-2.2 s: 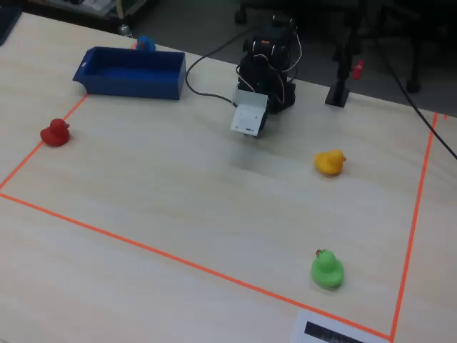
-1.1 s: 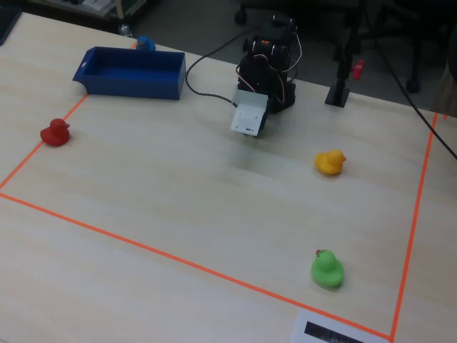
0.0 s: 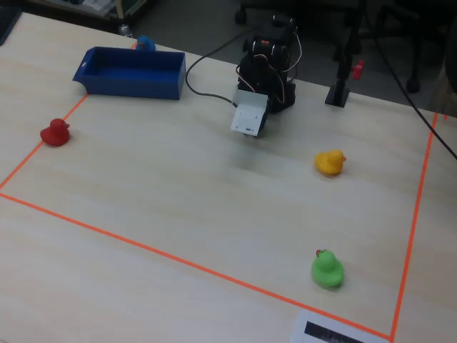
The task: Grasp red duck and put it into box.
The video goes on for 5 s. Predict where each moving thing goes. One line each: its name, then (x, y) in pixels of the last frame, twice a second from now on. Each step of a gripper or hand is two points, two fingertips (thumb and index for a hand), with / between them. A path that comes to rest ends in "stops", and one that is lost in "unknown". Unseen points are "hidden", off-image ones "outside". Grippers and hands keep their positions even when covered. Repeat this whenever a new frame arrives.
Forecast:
red rubber duck: (56, 133) (56, 133) (56, 133) (56, 133) (56, 133) (56, 133) (56, 133) (56, 133) (56, 133) (55, 129) (52, 118)
human hand: outside outside outside outside outside outside (448, 149)/(456, 172) (441, 157)/(449, 183) (435, 164)/(443, 190) (438, 156)/(444, 179) (448, 131)/(452, 148)
gripper: (248, 137)/(251, 138) (247, 137)/(255, 139) (243, 144)/(243, 144) (196, 129)/(197, 129) (74, 76)/(75, 80) (62, 85)/(62, 91) (56, 107)/(55, 116) (45, 110)/(43, 123) (48, 120)/(47, 134) (48, 121)/(48, 130) (50, 124)/(50, 127)

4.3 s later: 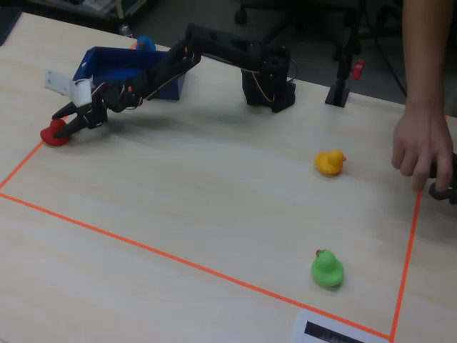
red rubber duck: (56, 133) (53, 123) (51, 112) (82, 37) (116, 39) (138, 57) (137, 69) (136, 76) stops
human hand: (433, 166)/(441, 191) (444, 141)/(449, 161) (454, 116)/(456, 130) outside outside outside outside outside outside outside outside
gripper: (48, 120)/(47, 134) (50, 123)/(50, 126) (43, 104)/(43, 106) (73, 31)/(71, 33) (135, 36)/(134, 38) (126, 54)/(124, 56) (124, 59)/(122, 62) (124, 52)/(116, 64) (109, 40)/(103, 46) (199, 97)/(202, 99) (244, 131)/(247, 132)

